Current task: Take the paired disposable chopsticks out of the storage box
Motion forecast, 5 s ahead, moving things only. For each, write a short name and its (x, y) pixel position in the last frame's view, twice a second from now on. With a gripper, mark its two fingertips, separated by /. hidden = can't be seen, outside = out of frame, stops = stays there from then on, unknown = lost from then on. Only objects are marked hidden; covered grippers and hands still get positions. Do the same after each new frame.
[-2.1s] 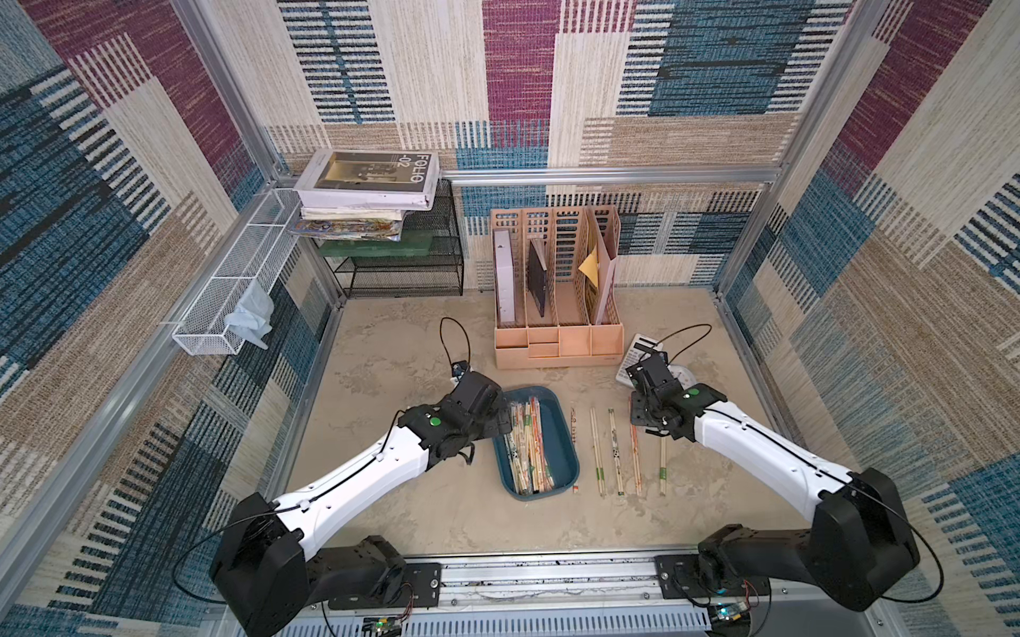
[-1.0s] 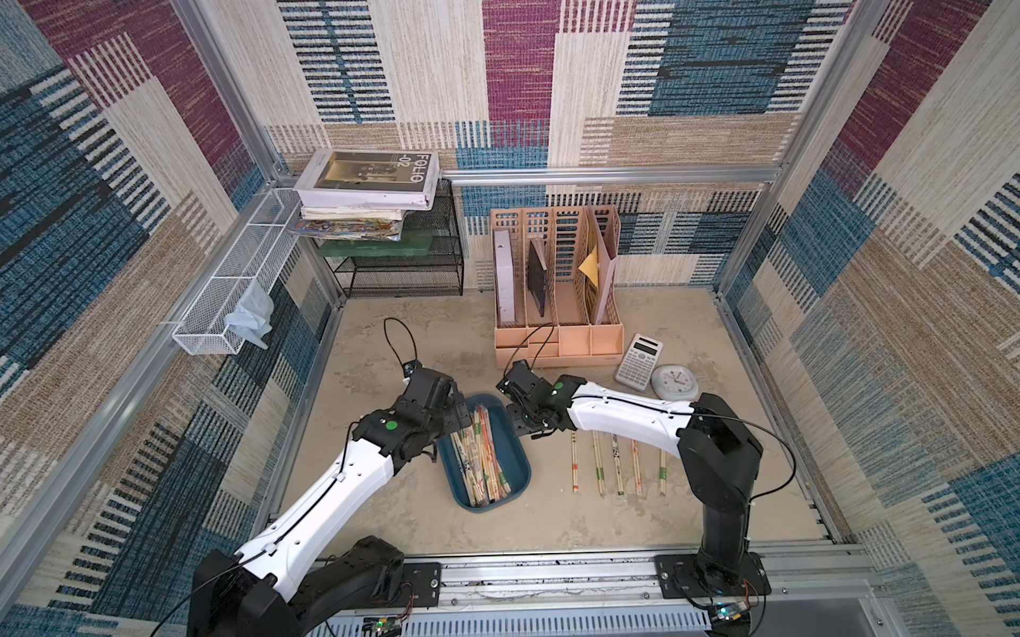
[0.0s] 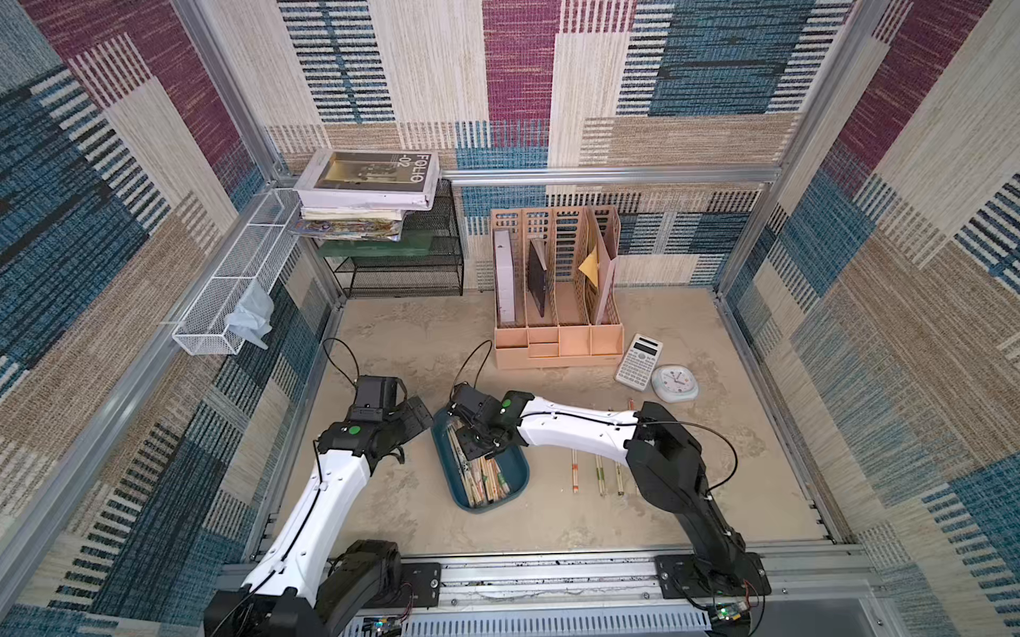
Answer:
red-and-white wrapped chopsticks: (481, 455) (481, 455) (481, 455) (484, 454) (483, 454) (483, 454) (484, 448) (498, 436) (525, 431) (542, 438) (539, 443)
robot's right gripper: (466, 446)/(479, 440) (464, 452)/(476, 446) (467, 450)/(471, 448) (467, 438)/(472, 436) (470, 459)/(483, 452) (471, 458)/(478, 454) (475, 444)/(478, 442) (484, 427)/(487, 425) (531, 417)/(534, 416) (539, 429)/(544, 429) (522, 435)/(548, 435)

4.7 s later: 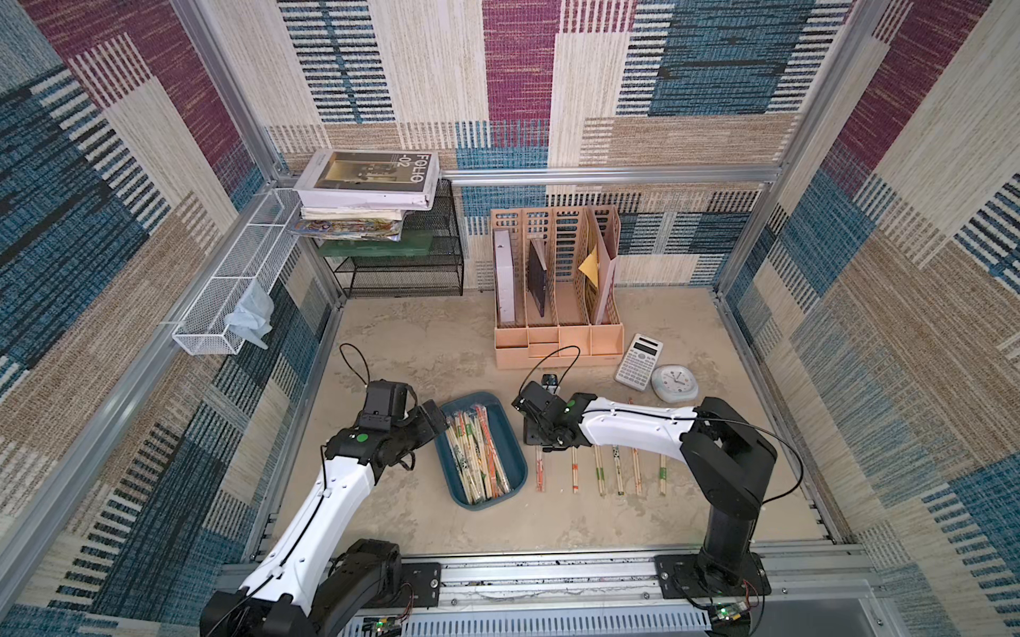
teal plastic storage box: (480, 451) (449, 454) (437, 455) stops
orange-patterned wrapped chopsticks: (484, 452) (458, 457) (448, 459) (448, 459) (448, 459) (448, 459) (449, 459) (452, 458) (455, 453) (469, 440) (505, 432)
green-and-white wrapped chopsticks: (469, 457) (442, 458) (432, 459) stops
red-tipped wrapped chopsticks: (481, 454) (457, 458) (448, 460) stops
red-patterned wrapped chopsticks: (475, 455) (450, 458) (440, 459) stops
robot's left gripper: (409, 441)/(444, 416) (402, 436)/(439, 413) (389, 431)/(426, 406) (383, 430)/(418, 403) (424, 430)/(463, 416) (446, 446)/(467, 443) (454, 453)/(467, 452) (454, 454)/(462, 454) (457, 450)/(459, 450) (464, 423)/(466, 423) (508, 427)/(510, 427)
robot's right gripper: (529, 431)/(554, 432) (504, 441)/(530, 438) (475, 430)/(501, 425) (443, 444)/(467, 437) (501, 420)/(525, 416) (554, 410)/(578, 412) (550, 414)/(574, 416) (550, 414)/(574, 416) (548, 412)/(571, 414) (545, 410)/(569, 411) (562, 414)/(588, 416)

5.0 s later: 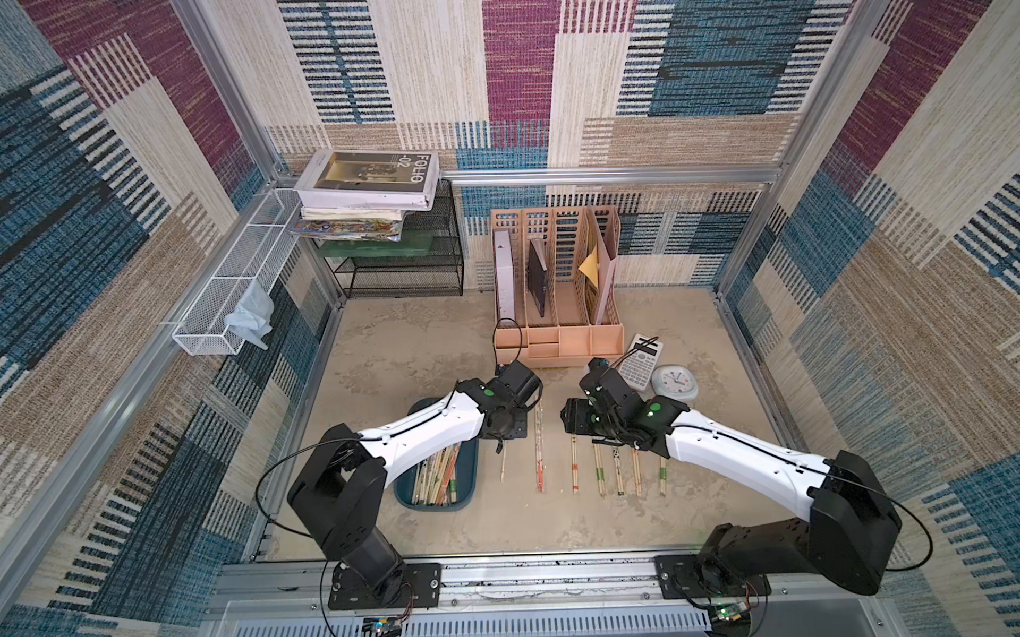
orange-patterned wrapped chopsticks: (505, 432) (516, 437) (524, 441) stops
robot's left gripper: (508, 427)/(509, 427) (524, 433)/(525, 433) (518, 434)/(531, 434) (482, 410)/(510, 407) (418, 441)/(459, 431) (428, 449)/(442, 445) (422, 453)/(436, 448) (427, 453)/(432, 451) (428, 440)/(430, 439) (424, 440)/(432, 437) (431, 450)/(440, 446)
robot's right gripper: (562, 414)/(588, 416) (569, 416)/(596, 418) (570, 415)/(597, 417) (564, 413)/(592, 416) (542, 418)/(569, 418) stops

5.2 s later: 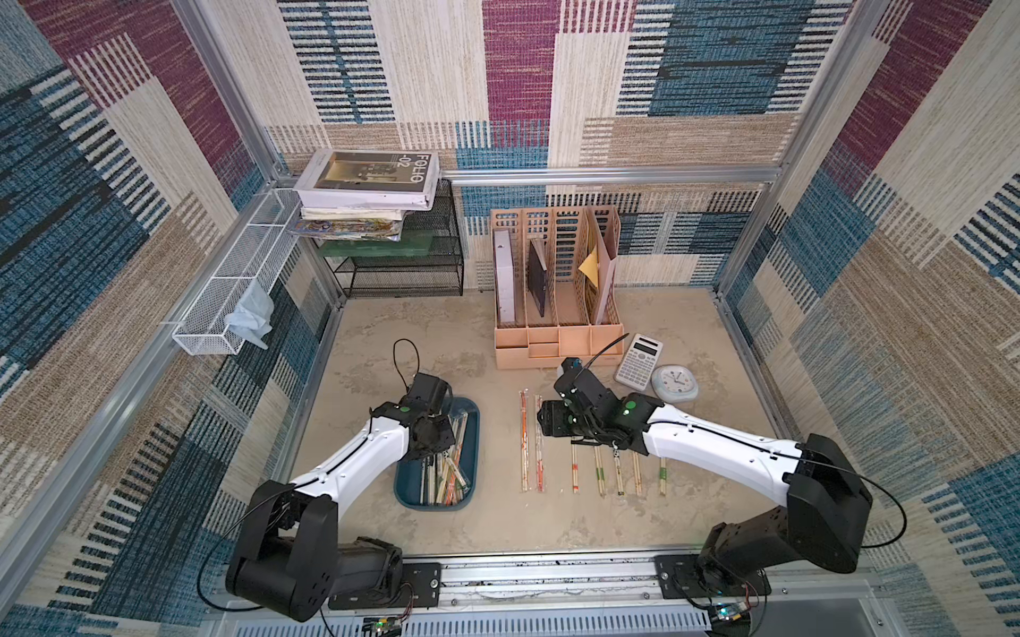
green-and-white wrapped chopsticks: (443, 454) (443, 454) (442, 450) (452, 439) (492, 437) (507, 443) stops
robot's left gripper: (433, 445)/(443, 441) (439, 449)/(448, 445) (440, 439)/(444, 437) (451, 419)/(455, 418) (495, 425)/(500, 425) (508, 434)/(512, 434) (503, 431)/(522, 431) (462, 414)/(503, 411) (439, 437)/(457, 434) (453, 449)/(467, 446) (457, 447)/(465, 445)
robot's right gripper: (538, 416)/(566, 416) (538, 416)/(566, 416) (538, 417)/(566, 416) (539, 416)/(567, 415) (559, 411)/(586, 413) (562, 415)/(590, 417) (562, 415)/(589, 417) (558, 415)/(586, 416) stops

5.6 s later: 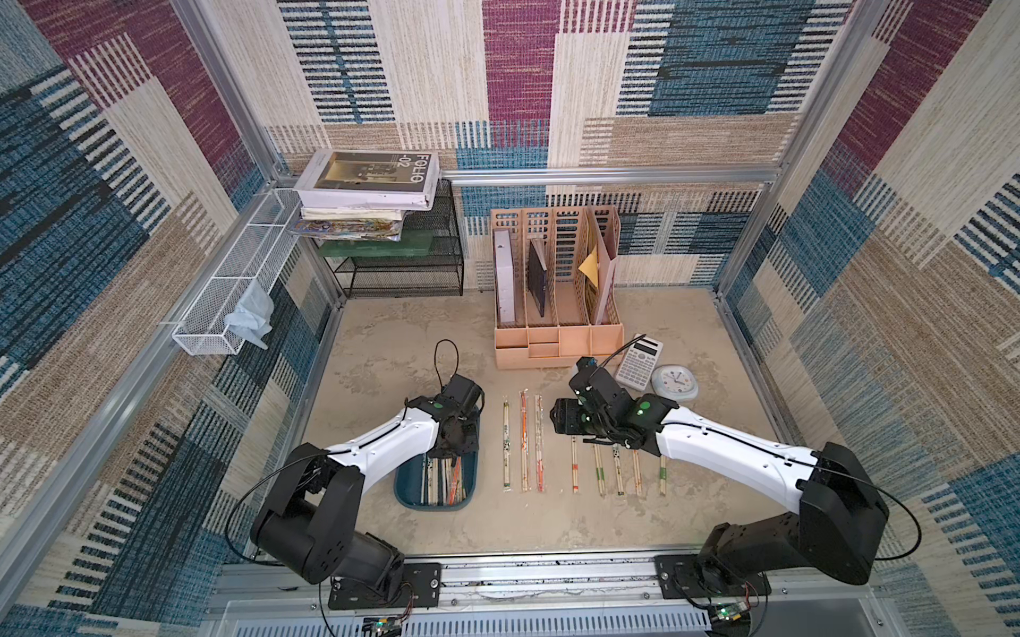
red-tipped wrapped chopsticks: (457, 457) (465, 451) (473, 441) (493, 441) (496, 446) stops
robot's left gripper: (456, 449)/(466, 447) (461, 444)/(462, 443) (473, 420)/(474, 420) (496, 427)/(498, 427) (485, 433)/(487, 433) (484, 429)/(496, 428) (466, 416)/(487, 414) (428, 444)/(448, 439) stops

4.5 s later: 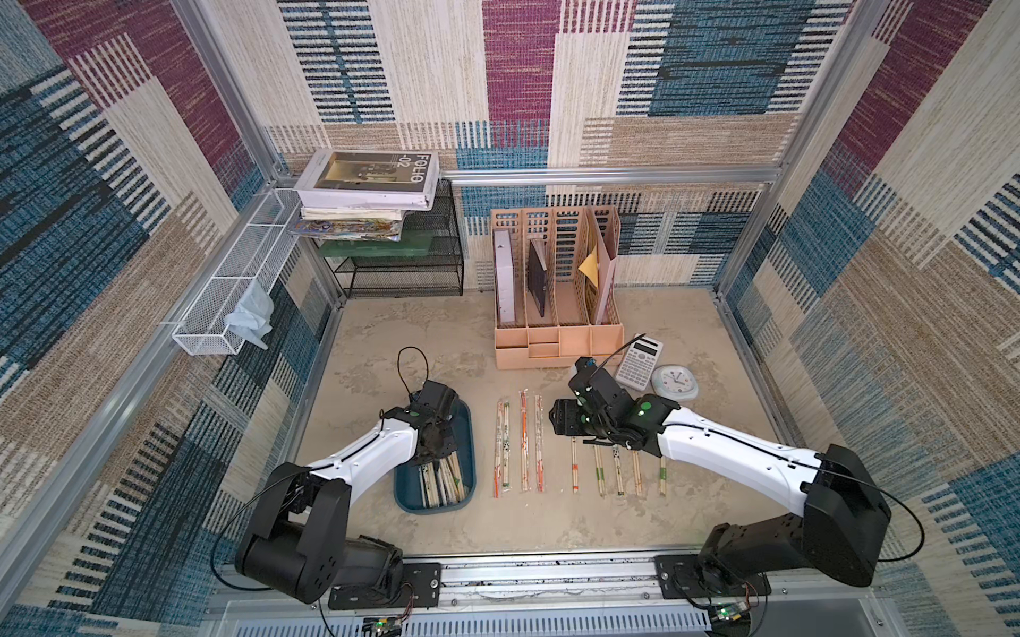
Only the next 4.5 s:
red-patterned wrapped chopsticks: (440, 457) (440, 457) (440, 457) (440, 455) (452, 437) (481, 430) (513, 433) stops
robot's left gripper: (432, 452)/(442, 448) (433, 449)/(442, 445) (432, 453)/(440, 450) (435, 450)/(437, 449) (442, 419)/(444, 418) (492, 412)/(494, 412) (515, 423)/(517, 423) (514, 428)/(522, 428) (492, 411)/(512, 410) (428, 427)/(470, 415)
robot's right gripper: (550, 415)/(578, 415) (551, 415)/(579, 415) (551, 415)/(579, 415) (551, 415)/(580, 415) (549, 414)/(577, 415) (568, 409)/(595, 412) (577, 413)/(604, 417) (578, 414)/(605, 418) (575, 412)/(603, 416) (557, 412)/(584, 413)

